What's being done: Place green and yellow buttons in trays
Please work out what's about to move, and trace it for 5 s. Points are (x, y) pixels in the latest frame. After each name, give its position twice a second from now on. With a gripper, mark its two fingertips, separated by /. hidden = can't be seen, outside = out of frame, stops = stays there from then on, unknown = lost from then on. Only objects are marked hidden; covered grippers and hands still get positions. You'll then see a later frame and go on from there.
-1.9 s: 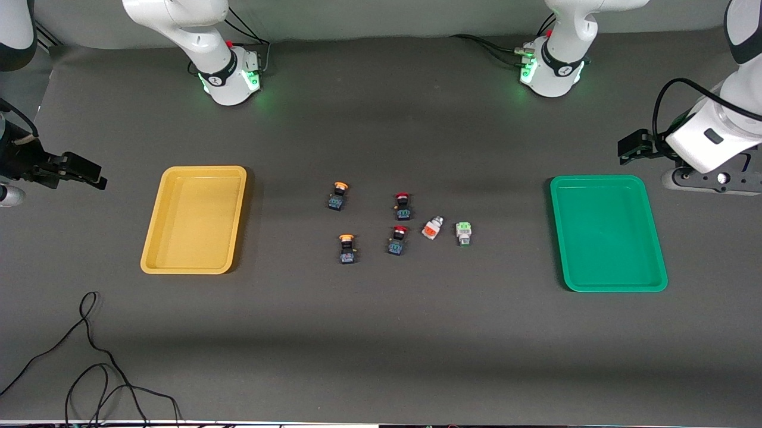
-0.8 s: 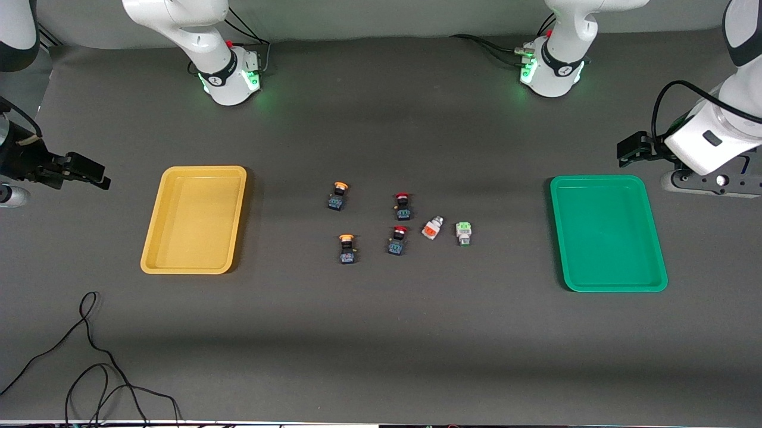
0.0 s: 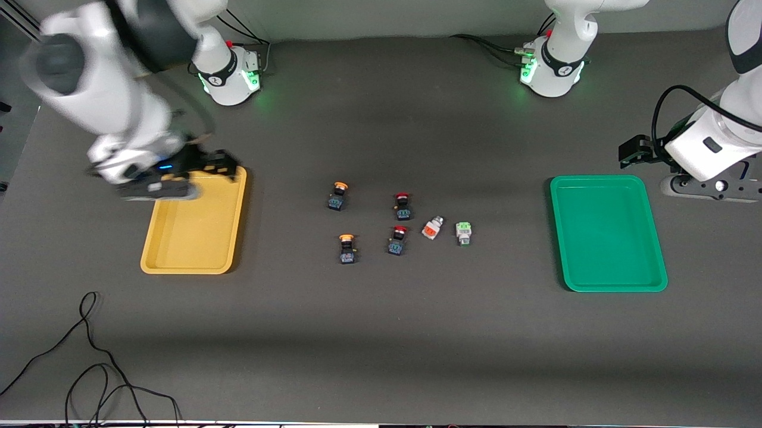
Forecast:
yellow-capped black button: (338, 195) (338, 195) (338, 195) (338, 195) (338, 194) (340, 190) (341, 185) (265, 194) (136, 216) (149, 216) (165, 225)
green and white button: (463, 233) (463, 233) hidden hidden hidden hidden hidden hidden hidden (663, 219) (647, 226)
robot's left gripper: (624, 165)/(669, 168) (581, 170)/(627, 174) (486, 202)/(527, 202) (455, 230)/(488, 229) (446, 222)/(477, 223) (447, 225)/(477, 227) (454, 226)/(471, 228) (466, 228)/(481, 228) (545, 199)/(564, 197) (649, 204)/(668, 205) (637, 223)/(652, 224)
robot's right gripper: (194, 178)/(235, 179) (288, 140)/(326, 147) (298, 167)/(331, 174) (314, 194)/(343, 199) (323, 199)/(350, 204) (329, 202)/(345, 205) (328, 196)/(341, 198) (255, 204)/(271, 206) (131, 225)/(148, 224) (144, 226)/(158, 224) (160, 231)/(173, 228)

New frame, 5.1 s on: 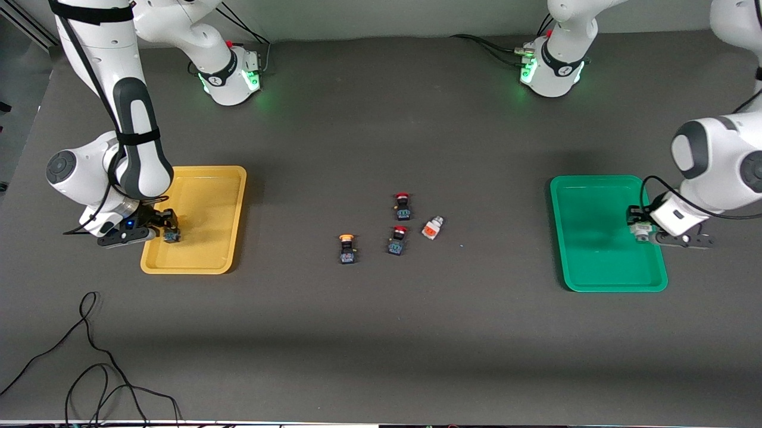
yellow-capped black button: (346, 248) (346, 248) (346, 248) (346, 248) (346, 248) (346, 248) (340, 249) (274, 247) (202, 240) (176, 223) (203, 219)
robot's left gripper: (630, 223)/(645, 224) (621, 223)/(635, 225) (613, 222)/(637, 225) (631, 209)/(667, 214) (631, 182)/(675, 185) (502, 204)/(541, 200) (424, 218)/(458, 214) (415, 226)/(447, 231) (417, 220)/(445, 229) (424, 224)/(440, 228) (440, 228)/(454, 231)
robot's right gripper: (159, 233)/(174, 230) (144, 250)/(176, 242) (194, 257)/(230, 251) (310, 248)/(344, 250) (325, 259)/(357, 261) (334, 260)/(354, 261) (330, 261)/(343, 262) (288, 252)/(304, 252) (185, 251)/(201, 248) (174, 230)/(187, 227) (198, 227)/(210, 224)

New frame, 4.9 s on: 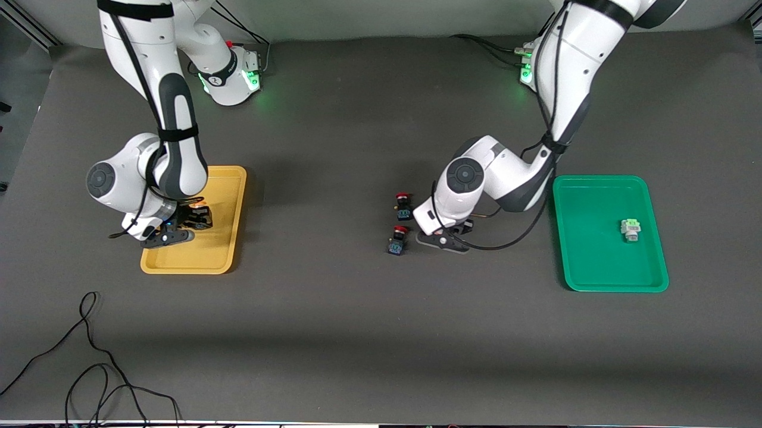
orange and white button: hidden hidden (616, 218) (622, 222) (616, 225) (598, 226) (590, 227) stops
robot's left gripper: (433, 229)/(447, 232) (478, 221)/(495, 221) (574, 212)/(592, 211) (620, 214)/(638, 214) (603, 224)/(618, 224) (585, 225)/(599, 225) (588, 225)/(618, 226) (640, 185)/(687, 188) (657, 168)/(711, 173) (653, 170)/(706, 176) (648, 167)/(702, 173)
robot's right gripper: (197, 226)/(209, 224) (190, 234)/(216, 228) (164, 237)/(197, 230) (133, 229)/(173, 219) (102, 212)/(145, 205) (70, 192)/(113, 188) (57, 189)/(101, 187) (52, 191)/(97, 188) (53, 191)/(98, 188) (54, 189)/(99, 186) (57, 184)/(101, 181)

